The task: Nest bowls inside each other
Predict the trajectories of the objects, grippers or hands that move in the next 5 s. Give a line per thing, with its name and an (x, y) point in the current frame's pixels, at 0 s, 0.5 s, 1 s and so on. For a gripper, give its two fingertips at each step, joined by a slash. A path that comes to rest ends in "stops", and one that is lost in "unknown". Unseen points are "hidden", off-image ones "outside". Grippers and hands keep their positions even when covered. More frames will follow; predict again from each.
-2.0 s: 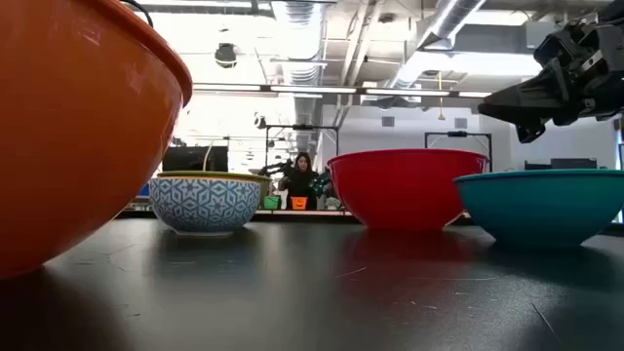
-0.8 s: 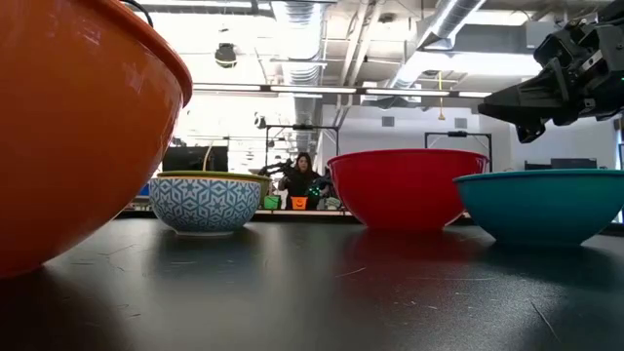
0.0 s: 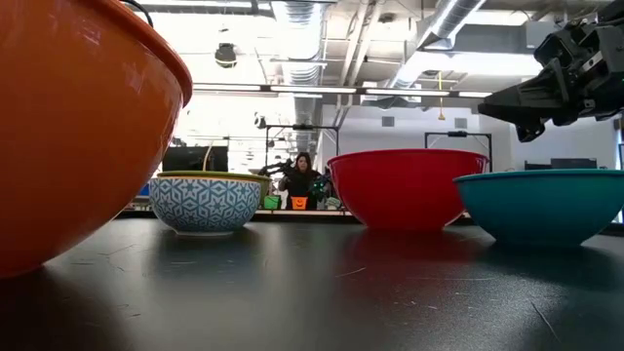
orange bowl: (39, 132) (39, 132) (39, 132) (39, 132) (39, 132) (39, 132) (58, 117) (91, 93) (231, 38) (343, 62) (387, 136)
right gripper: (485, 100)/(479, 108) (491, 20)/(485, 29) (348, 12)/(358, 23) (204, 3)/(231, 17) (149, 27)/(192, 47) (154, 72)/(212, 102) (174, 92)/(220, 119) (204, 97)/(220, 111) (307, 33)/(316, 36) (392, 50)/(398, 51) (432, 126)/(438, 128)

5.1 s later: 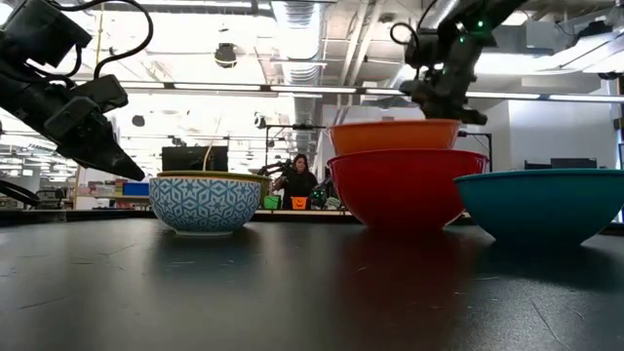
orange bowl: (395, 150) (392, 175) (396, 178) (400, 179) hidden hidden hidden hidden hidden hidden hidden
olive green bowl: (215, 196) (215, 196) (215, 196) (215, 196) (215, 196) (215, 196) (215, 196) (215, 196) (215, 196) (219, 189) (266, 155)
right gripper: (439, 141)/(445, 142) (434, 164)/(440, 165) (432, 165)/(440, 165) (420, 157)/(431, 158) (367, 113)/(380, 122) (309, 86)/(323, 100) (245, 130)/(262, 139) (258, 178)/(274, 181) (257, 182)/(271, 187) (262, 179)/(267, 181) (296, 134)/(301, 136)

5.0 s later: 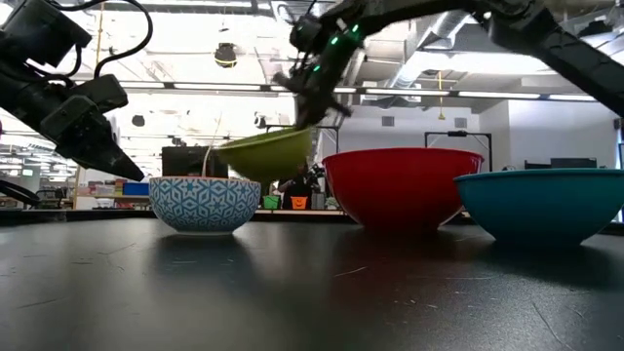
olive green bowl: (266, 155) (323, 155) (381, 156) hidden hidden hidden hidden hidden hidden hidden hidden
right gripper: (296, 134)/(301, 136) (355, 137)/(360, 139) (413, 140)/(418, 142) (434, 156)/(439, 158) (432, 157)/(440, 161) (426, 154)/(439, 159) (427, 145)/(439, 150) (421, 126)/(427, 131) (471, 127)/(481, 133) (519, 150)/(535, 157) (536, 178)/(556, 186)

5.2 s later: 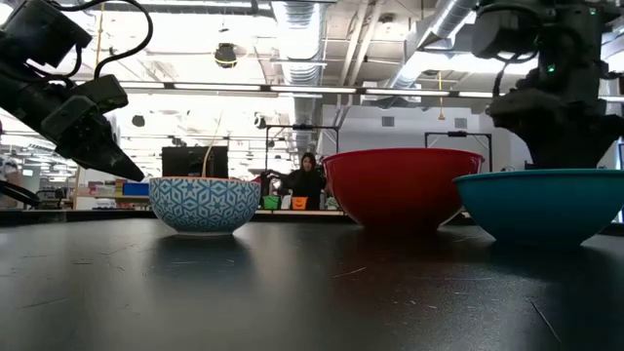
teal bowl: (542, 205) (540, 205) (493, 86) (438, 120) hidden hidden hidden hidden hidden hidden hidden
right gripper: (544, 191)/(565, 199) (554, 197)/(561, 200) (519, 64)/(524, 67) (465, 106)/(471, 108) (428, 165)/(433, 166) (432, 170)/(437, 171) (428, 171)/(444, 172) (420, 149)/(440, 152) (421, 126)/(441, 136) (434, 95)/(452, 111) (262, 95)/(280, 116)

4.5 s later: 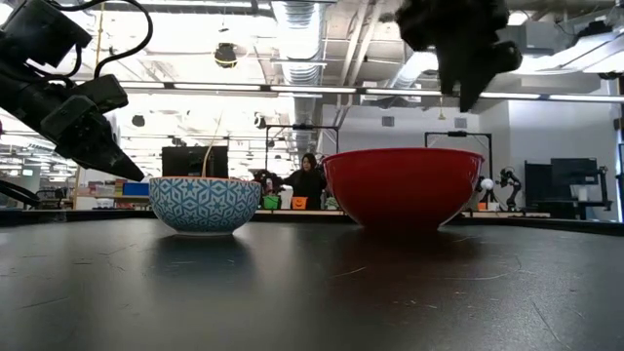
blue and white patterned bowl: (205, 204) (205, 204) (205, 204) (205, 204) (208, 204) (214, 175) (257, 117) (321, 75) (362, 111) hidden hidden
right gripper: (447, 96)/(464, 111) (265, 90)/(284, 112) (218, 168)/(235, 173) (223, 186)/(241, 189) (234, 195)/(244, 198) (240, 169)/(245, 171) (279, 113)/(284, 115) (341, 72)/(346, 74) (381, 114)/(385, 115) (397, 141)/(402, 142) (413, 168)/(418, 169)

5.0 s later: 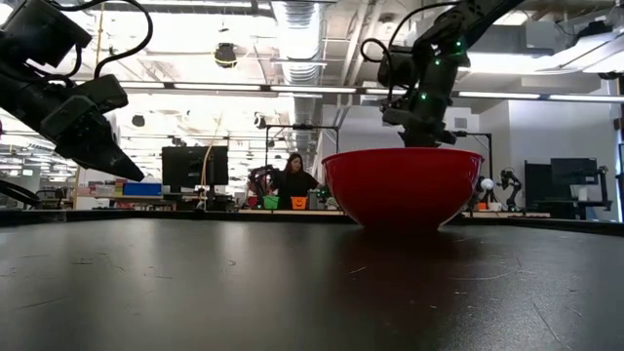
translucent bright green bowl: hidden hidden hidden hidden hidden hidden hidden hidden (514, 82) (477, 107) (440, 133)
right gripper: (413, 168)/(418, 169) (415, 175)/(425, 177) (418, 168)/(430, 170) (424, 134)/(435, 140) outside outside outside outside (541, 76)/(549, 78) (504, 103)/(511, 105) (466, 130)/(472, 131)

